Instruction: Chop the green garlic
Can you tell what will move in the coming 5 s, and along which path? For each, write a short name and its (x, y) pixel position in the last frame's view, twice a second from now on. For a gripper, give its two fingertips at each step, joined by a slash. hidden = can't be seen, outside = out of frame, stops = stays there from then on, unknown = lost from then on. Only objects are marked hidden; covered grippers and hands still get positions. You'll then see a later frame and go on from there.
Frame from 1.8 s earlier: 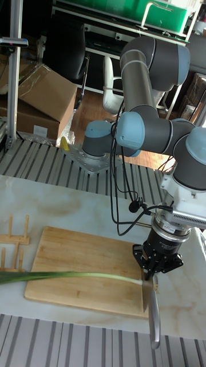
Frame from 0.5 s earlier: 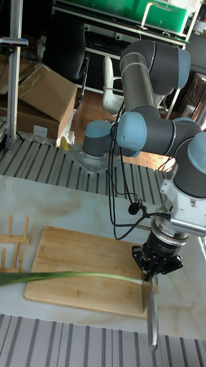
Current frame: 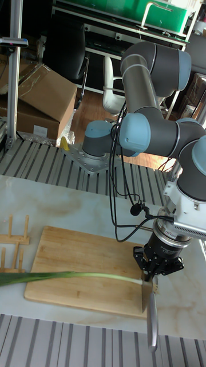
steel cleaver: (150, 307) (151, 304) (152, 302) (154, 299) (161, 298) (163, 295) (161, 290) (159, 285) (151, 276) (145, 268) (142, 262)
black two-finger gripper: (146, 281)/(148, 281) (147, 278)/(149, 279) (148, 276)/(150, 276) (150, 273)/(152, 274) (157, 273)/(159, 274) (158, 270)/(160, 271) (157, 264)/(159, 265) (155, 259)/(157, 259) (147, 250)/(149, 251) (141, 243)/(143, 244) (138, 238)/(140, 239)

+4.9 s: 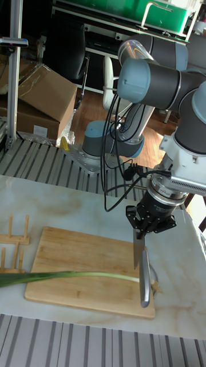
steel cleaver: (142, 262) (141, 262) (139, 262) (138, 262) (135, 263) (125, 259) (115, 254) (106, 249) (94, 248) (82, 247) (71, 246)
black two-finger gripper: (138, 238)/(140, 239) (136, 238)/(139, 239) (135, 238)/(137, 238) (133, 238)/(135, 239) (131, 240)/(133, 240) (120, 236)/(123, 237) (110, 232)/(113, 233) (100, 228)/(102, 229) (89, 226)/(92, 227) (79, 223)/(81, 224) (68, 221)/(70, 222)

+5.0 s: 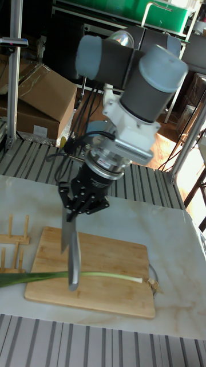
steel cleaver: (71, 246) (58, 245) (46, 243) (34, 241) (24, 243) (14, 245) (5, 247) (1, 250) hidden hidden hidden
black two-finger gripper: (68, 221)/(70, 222) (57, 220)/(59, 221) (46, 219)/(48, 220) (35, 218)/(38, 219) (24, 219)/(26, 220) (14, 221)/(16, 222) (4, 223)/(7, 224) (2, 227)/(4, 228) (1, 232)/(2, 233) (0, 237)/(1, 238) (0, 241)/(0, 242)

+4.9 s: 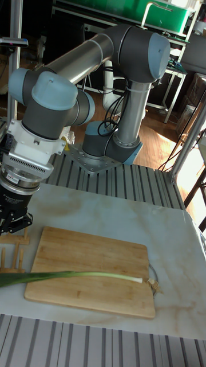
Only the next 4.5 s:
black two-finger gripper: (0, 241)/(0, 242) (0, 243)/(0, 244) (0, 245)/(0, 246) (0, 245)/(0, 246) (0, 245)/(0, 246) (0, 244)/(0, 245) (0, 241)/(1, 242) (4, 236)/(6, 237) (14, 227)/(17, 228) (41, 227)/(43, 228)

